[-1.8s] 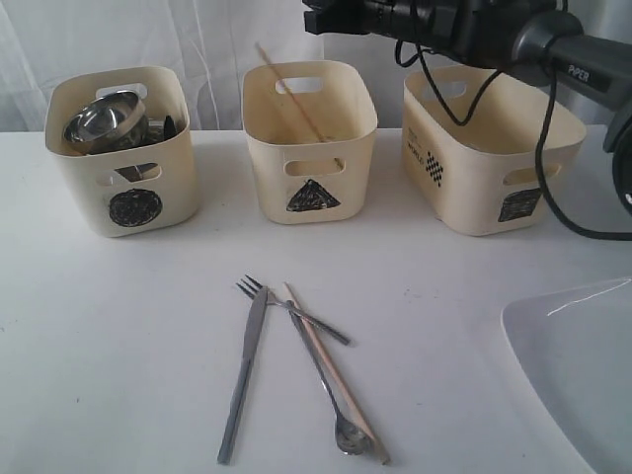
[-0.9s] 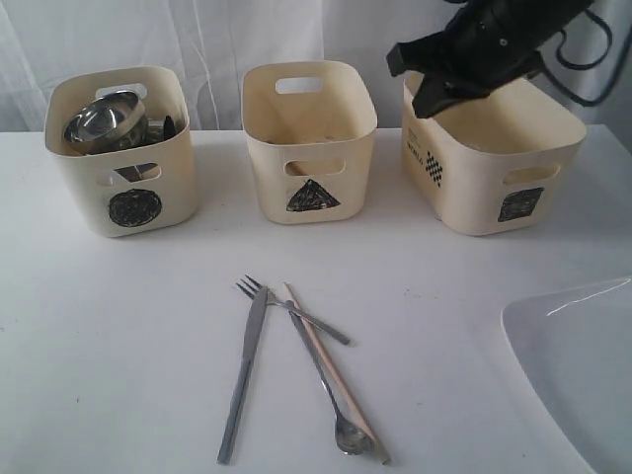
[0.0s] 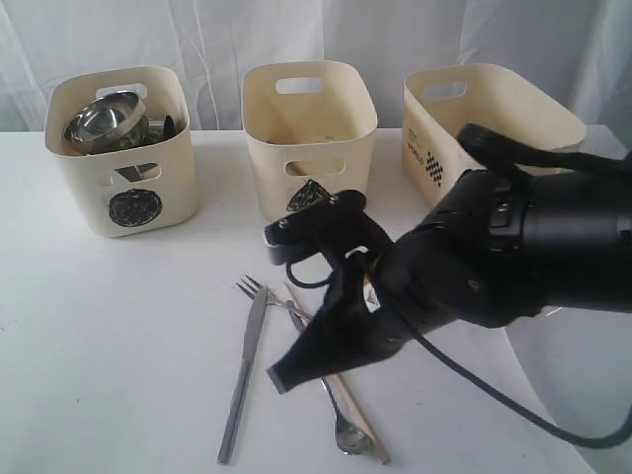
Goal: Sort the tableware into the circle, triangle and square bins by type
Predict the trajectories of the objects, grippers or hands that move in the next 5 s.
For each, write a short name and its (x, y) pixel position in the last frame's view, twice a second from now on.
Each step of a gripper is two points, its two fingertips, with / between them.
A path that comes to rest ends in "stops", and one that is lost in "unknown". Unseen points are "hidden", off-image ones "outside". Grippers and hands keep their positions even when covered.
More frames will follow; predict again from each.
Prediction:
small metal fork: (293, 311) (293, 311) (293, 311) (293, 310) (293, 309) (293, 309) (293, 309) (294, 308) (287, 306) (279, 292) (269, 256)
wooden chopstick: (336, 373) (336, 373) (336, 373) (336, 373) (336, 373) (336, 373) (336, 373) (337, 373) (358, 360) (378, 325) (391, 276)
long metal spoon: (327, 382) (327, 382) (327, 382) (327, 382) (327, 382) (327, 382) (327, 382) (329, 381) (348, 360) (358, 347) (357, 346)
metal table knife: (244, 373) (244, 373) (244, 373) (244, 373) (244, 373) (244, 373) (244, 373) (244, 373) (240, 373) (229, 373) (219, 373)
black robot gripper: (276, 382)/(321, 367) (288, 348)/(331, 336) (273, 349)/(311, 337) (258, 355)/(294, 342) (259, 335)/(298, 327) (255, 328)/(296, 324) (255, 329)/(292, 328) (268, 338)/(297, 336) (269, 339)/(302, 330) (266, 327)/(300, 314) (256, 293)/(289, 277)

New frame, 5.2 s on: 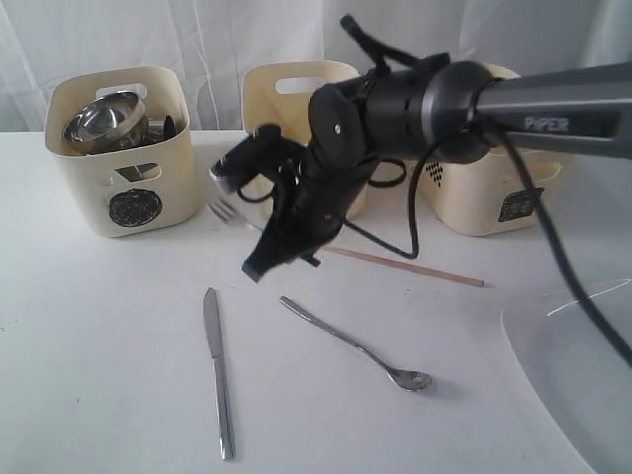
wooden chopstick: (393, 262) (393, 262) (393, 262) (393, 262) (393, 262) (393, 265) (392, 269) (392, 274) (394, 275) (401, 312) (393, 300)
black robot gripper: (251, 274)/(282, 256) (217, 53)/(242, 47) (267, 122)/(292, 93) (337, 225)/(365, 203) (357, 260)/(382, 253) (359, 262)/(381, 264) (365, 265)/(385, 270) (371, 268)/(389, 276) (369, 264)/(390, 275) (365, 282)/(393, 309) (361, 259)/(385, 297)

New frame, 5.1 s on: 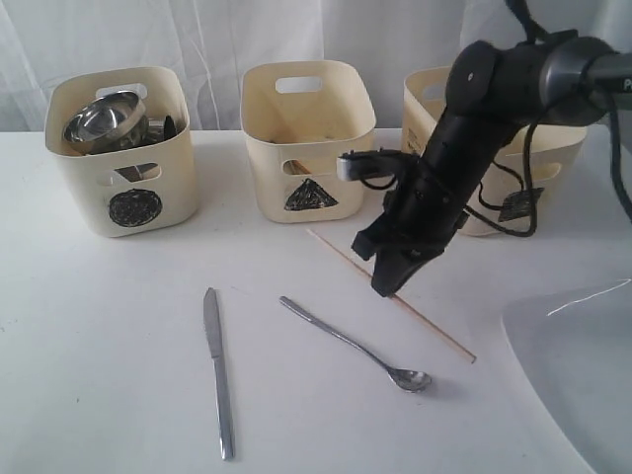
wooden chopstick: (391, 294) (374, 135) (346, 70) (304, 145) (295, 160) stops
long metal spoon: (357, 346) (357, 346) (357, 346) (357, 346) (357, 346) (357, 346) (357, 346) (357, 346) (350, 327) (315, 222) (290, 67)
black robot gripper: (360, 252)/(383, 291) (337, 107)/(365, 126) (320, 32)/(349, 45) (314, 62)/(337, 92) (322, 271)/(358, 293) (332, 338)/(362, 345) (320, 347)/(349, 345) (314, 373)/(347, 367) (310, 350)/(345, 335) (278, 250)/(312, 234) (245, 113)/(283, 93)

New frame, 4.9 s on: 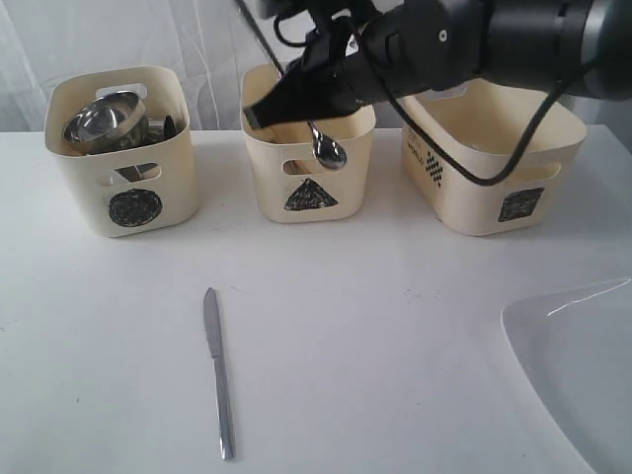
long metal spoon: (288, 78) (294, 25) (309, 107) hidden hidden hidden hidden hidden hidden hidden hidden
metal table knife: (219, 373) (219, 373) (219, 373) (219, 373) (219, 373) (219, 373) (219, 373) (219, 373) (228, 367) (248, 352) (249, 351)
black robot gripper: (249, 119)/(286, 99) (232, 85)/(272, 69) (255, 113)/(290, 106) (213, 220)/(267, 228) (106, 463)/(188, 446) (157, 369)/(219, 379) (146, 378)/(209, 385) (143, 379)/(206, 384) (150, 376)/(213, 376) (174, 374)/(238, 364) (180, 380)/(245, 362)

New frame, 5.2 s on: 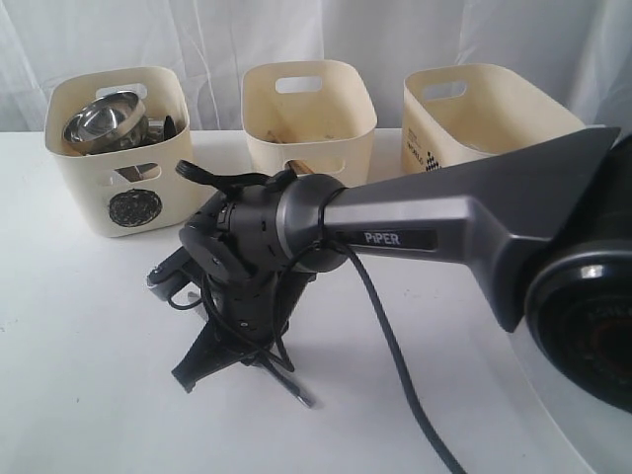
metal table knife: (249, 351) (247, 317) (258, 185) (290, 66) (311, 54) (304, 99) (305, 167) stops
black robot gripper: (182, 382)/(247, 361) (182, 354)/(246, 333) (197, 225)/(258, 205) (241, 100)/(290, 87) (283, 77)/(312, 79) (294, 113)/(323, 109) (357, 91)/(400, 102) (612, 170)/(630, 180) outside (609, 214)/(627, 269) (597, 148)/(622, 199)

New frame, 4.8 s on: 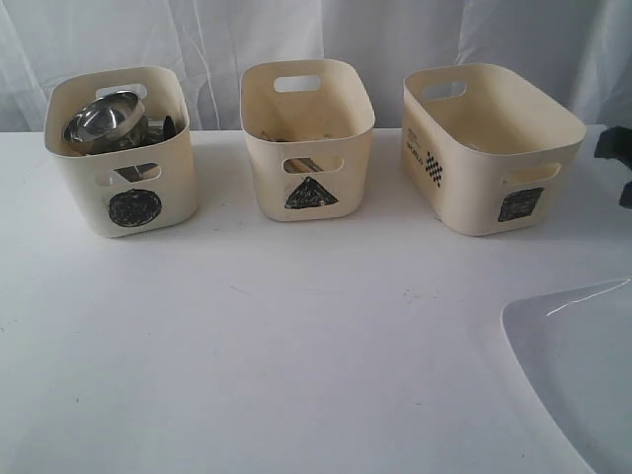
white square plate: (628, 385) (628, 385) (628, 385) (622, 379) (612, 370) (599, 363) (580, 351) (548, 331) (506, 320) (507, 260) (531, 77)
black robot gripper: (597, 148)/(622, 199) outside outside outside outside outside outside outside (628, 310)/(630, 326) outside outside

